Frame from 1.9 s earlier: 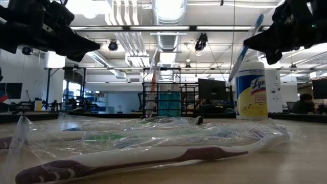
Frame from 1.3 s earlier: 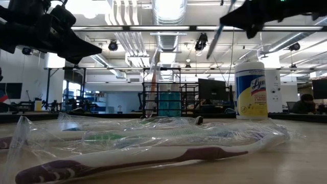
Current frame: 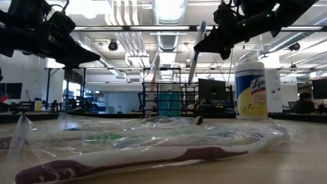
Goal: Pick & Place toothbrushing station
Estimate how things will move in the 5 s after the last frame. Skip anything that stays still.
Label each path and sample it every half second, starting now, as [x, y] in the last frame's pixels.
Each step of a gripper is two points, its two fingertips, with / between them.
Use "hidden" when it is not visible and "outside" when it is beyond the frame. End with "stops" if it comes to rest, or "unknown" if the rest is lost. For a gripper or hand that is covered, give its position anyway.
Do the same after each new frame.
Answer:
wrapped light blue toothbrush: [197, 53] [191, 74] [189, 79] [189, 83] [195, 82] stops
wrapped dark blue toothbrush: [129, 126] [129, 126] [129, 126] [129, 126] [129, 126] [129, 126] [129, 126] [129, 126] [133, 126] [135, 126] [135, 126]
robot's left gripper: [98, 55]/[98, 55] [98, 55]/[98, 55] [98, 56]/[98, 56] [97, 61]/[97, 61] [97, 62]/[96, 62] [106, 69]/[106, 69] [140, 80]/[140, 78] [162, 108]/[167, 102] [168, 111]/[174, 108] [165, 104]/[170, 102] [160, 122]/[166, 124]
robot's right gripper: [195, 48]/[195, 49] [188, 70]/[188, 71] [184, 83]/[184, 84] [185, 74]/[187, 76] [202, 22]/[201, 27] [232, 29]/[232, 29] [231, 33]/[231, 33] [229, 42]/[229, 42] stops

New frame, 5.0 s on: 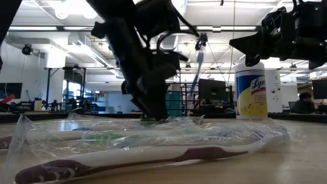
wrapped green toothbrush: [147, 122] [147, 123] [151, 102] [123, 67] [96, 32] [82, 28] [81, 16] [93, 5] [118, 19] [143, 33] [158, 48]
robot's left gripper: [160, 122]/[166, 124] [162, 126]/[165, 127] [166, 98]/[166, 98] [138, 5]/[137, 4] [102, 16]/[101, 15] [85, 20]/[84, 19] [82, 11]/[81, 10] outside outside [156, 17]/[156, 16] [161, 38]/[161, 37]

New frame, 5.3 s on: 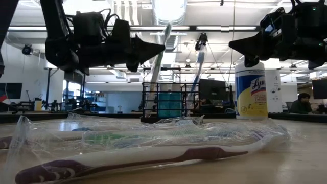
wrapped green toothbrush: [159, 59] [159, 73] [159, 73] [155, 81] stops
robot's left gripper: [163, 48]/[163, 48] [164, 63]/[165, 63] [164, 62]/[164, 60] [164, 64]/[165, 61] [158, 62]/[159, 58] [126, 49]/[124, 42] [100, 43]/[99, 43] [97, 49]/[97, 49] [94, 62]/[94, 62] [94, 54]/[94, 54] [120, 53]/[120, 52]
robot's right gripper: [229, 44]/[229, 44] [229, 44]/[229, 44] [229, 44]/[229, 44] [229, 44]/[229, 44] [229, 44]/[229, 44] [229, 44]/[229, 44] [229, 44]/[229, 44] [229, 51]/[229, 51] [228, 44]/[228, 44] [227, 47]/[227, 47] [227, 46]/[227, 46]

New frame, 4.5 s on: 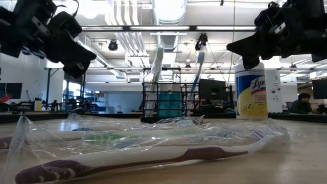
wrapped dark blue toothbrush: [135, 126] [135, 126] [135, 126] [137, 126] [139, 125] [144, 67] [108, 21] [87, 21] [116, 4] [148, 3] [166, 9]
robot's left gripper: [94, 54]/[94, 54] [120, 53]/[120, 52] [136, 100]/[136, 96] [137, 130]/[134, 136] [136, 134]/[135, 135] [148, 74]/[147, 74] [109, 12]/[108, 11] [90, 18]/[90, 18] outside outside [169, 1]/[169, 1]
robot's right gripper: [227, 47]/[227, 47] [227, 46]/[227, 46] [228, 50]/[228, 50] [228, 49]/[228, 49] [228, 49]/[228, 49] [228, 49]/[228, 49] [228, 44]/[228, 44] [231, 35]/[231, 35] [220, 25]/[220, 25] outside outside

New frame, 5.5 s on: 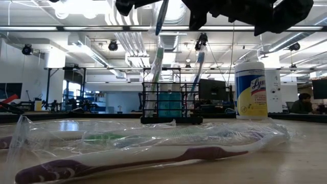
wrapped dark blue toothbrush: [165, 3] [165, 2] [171, 5] [171, 5] [197, 3] [237, 11] [250, 28] [253, 35] [233, 32] [202, 38] [199, 39]
robot's left gripper: outside outside outside outside outside [113, 14]/[112, 13] [100, 16]/[99, 15] [100, 17]/[100, 16] [101, 20]/[101, 19] [101, 25]/[101, 24] [102, 30]/[102, 30]
robot's right gripper: outside outside outside outside outside outside [265, 7]/[265, 7] [255, 20]/[255, 20] [233, 22]/[233, 22] [202, 33]/[202, 33] [192, 43]/[192, 43]

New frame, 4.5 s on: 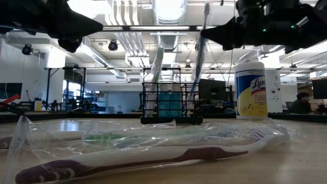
wrapped dark blue toothbrush: [202, 38] [199, 39] [196, 48] [193, 67] [190, 79] [189, 81] stops
robot's left gripper: [101, 25]/[101, 24] [102, 30]/[102, 30] [102, 30]/[102, 29] [102, 30]/[102, 29] [102, 30]/[102, 29] [102, 30]/[102, 29] [101, 35]/[100, 34] [100, 36]/[100, 35] [99, 39]/[98, 39] [98, 43]/[98, 42] [95, 49]/[95, 48]
robot's right gripper: [202, 33]/[202, 33] [192, 43]/[192, 43] [196, 39]/[196, 39] [192, 63]/[192, 63] [187, 79]/[187, 79] [188, 76]/[189, 76] [201, 36]/[201, 40] [241, 20]/[240, 21] [241, 22]/[241, 22] [252, 17]/[252, 17] [264, 17]/[264, 17]

